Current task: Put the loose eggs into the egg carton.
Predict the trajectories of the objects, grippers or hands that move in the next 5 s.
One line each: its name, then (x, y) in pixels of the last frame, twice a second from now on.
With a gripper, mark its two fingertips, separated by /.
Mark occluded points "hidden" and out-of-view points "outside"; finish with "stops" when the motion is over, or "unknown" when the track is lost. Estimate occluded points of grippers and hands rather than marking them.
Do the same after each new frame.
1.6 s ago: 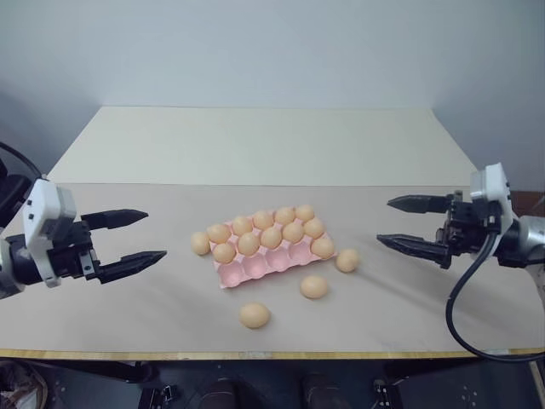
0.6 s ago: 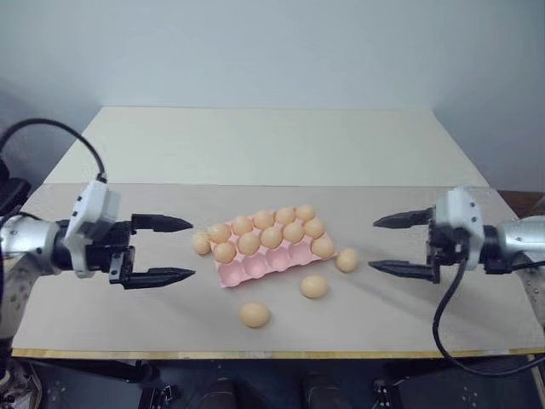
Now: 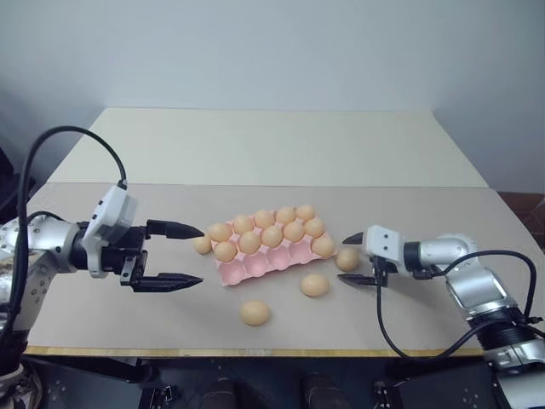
brown egg: (347, 260) (327, 242) (309, 233) (301, 251) stops
brown egg: (313, 286) (313, 286) (313, 286) (313, 286) (313, 286) (313, 286) (310, 283) (294, 267) (278, 251) (278, 256) (278, 256)
left gripper: (205, 234)/(204, 279) (194, 220)/(198, 262) (185, 210)/(193, 250) (176, 219)/(184, 260) (150, 230)/(154, 274) (155, 237)/(157, 281) (180, 244)/(177, 291) (179, 238)/(178, 284) (178, 232)/(180, 277) (166, 230)/(168, 275) (156, 229)/(159, 273)
right gripper: (342, 242)/(337, 276) (323, 228)/(319, 257) (306, 218)/(302, 245) (314, 223)/(308, 261) (374, 227)/(372, 271) (357, 237)/(356, 280) (306, 263)/(304, 303) (289, 250)/(286, 283) (272, 236)/(268, 263) (324, 232)/(321, 274) (369, 229)/(368, 274)

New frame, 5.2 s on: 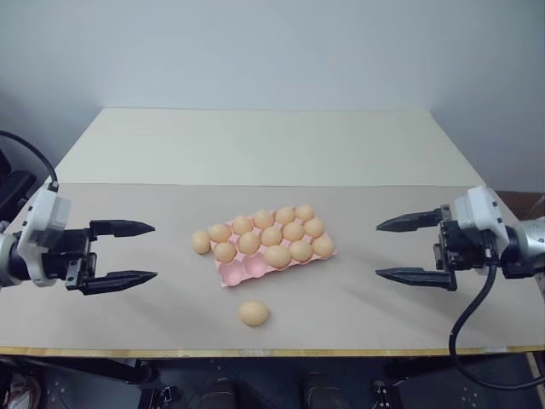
brown egg: (200, 243) (202, 242) (204, 241) (193, 238) (178, 234) (222, 233) (246, 252) (257, 264) stops
left gripper: (155, 228)/(158, 273) (175, 226)/(182, 262) (194, 223)/(206, 251) (190, 224)/(203, 248) (179, 224)/(192, 245) (233, 224)/(235, 251) (254, 232)/(253, 265) (237, 227)/(235, 266) (182, 221)/(178, 264) (201, 251)/(190, 296) (262, 282)/(241, 325)
right gripper: (376, 228)/(376, 272) (367, 223)/(366, 269) (359, 219)/(356, 266) (357, 213)/(351, 257) (357, 212)/(349, 256) (351, 224)/(350, 272) (353, 224)/(350, 271) (354, 224)/(351, 271) (358, 229)/(357, 276) (361, 238)/(367, 288) (359, 245)/(368, 298)

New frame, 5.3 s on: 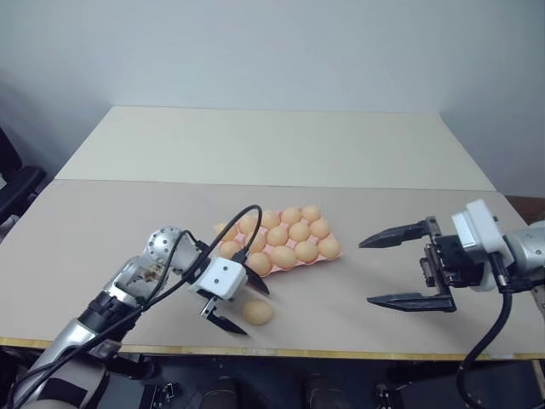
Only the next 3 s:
brown egg: (257, 312) (257, 312) (240, 248) (232, 265) (233, 268) stops
left gripper: (269, 294)/(248, 334) (267, 303)/(258, 325) (242, 236)/(246, 258) (235, 253)/(237, 274) (201, 243)/(205, 271) (157, 228)/(162, 266) (143, 226)/(150, 266)
right gripper: (359, 245)/(367, 299) (358, 245)/(365, 298) (354, 218)/(351, 266) (353, 219)/(350, 268) (356, 221)/(354, 269) (360, 222)/(358, 269) (362, 222)/(362, 269)

